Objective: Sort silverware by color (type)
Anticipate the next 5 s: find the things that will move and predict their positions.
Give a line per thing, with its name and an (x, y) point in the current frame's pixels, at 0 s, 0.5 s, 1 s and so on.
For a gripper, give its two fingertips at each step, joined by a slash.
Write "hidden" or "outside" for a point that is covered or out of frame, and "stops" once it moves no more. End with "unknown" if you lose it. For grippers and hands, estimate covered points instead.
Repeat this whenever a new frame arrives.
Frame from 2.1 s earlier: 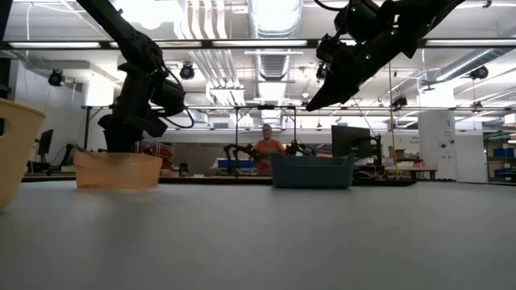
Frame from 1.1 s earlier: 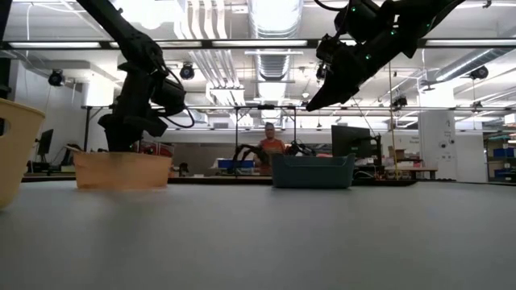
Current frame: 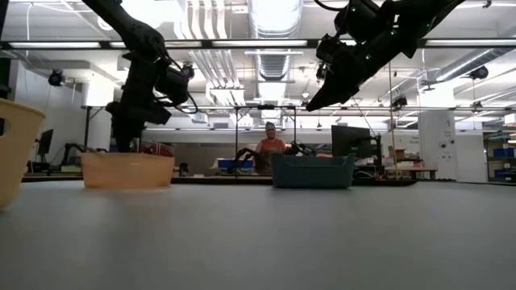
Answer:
gray knife: (108, 164) (109, 163) (110, 163) (108, 162) (109, 151) (111, 141) (102, 147) (114, 161) stops
robot's left gripper: (119, 150)/(119, 150) (128, 153)/(130, 153) (122, 164)/(126, 165) (124, 165)/(125, 165) (126, 161)/(126, 161) (129, 148)/(129, 148) (113, 153)/(114, 153) (127, 145)/(130, 146) (176, 49)/(175, 46) (150, 42)/(147, 39) (146, 54)/(143, 53)
robot's right gripper: (307, 109)/(307, 109) (307, 109)/(307, 109) (307, 110)/(307, 110) (308, 110)/(308, 110) (308, 110)/(308, 110) (308, 110)/(308, 110) (308, 110)/(308, 110) (308, 110)/(307, 110) (298, 100)/(298, 100) (308, 75)/(307, 75) (338, 49)/(338, 49)

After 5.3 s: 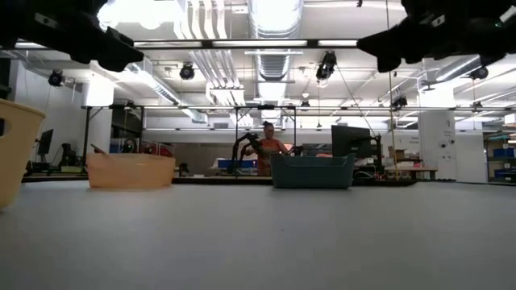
robot's left gripper: (142, 58)/(138, 56) (116, 18)/(112, 15) (101, 28)/(96, 25) (107, 42)/(102, 39) (109, 65)/(105, 62) (110, 72)/(106, 69) stops
robot's right gripper: (355, 41)/(355, 41) (388, 32)/(387, 32) (413, 41)/(413, 41) (411, 72)/(410, 72) (406, 79)/(406, 79) stops

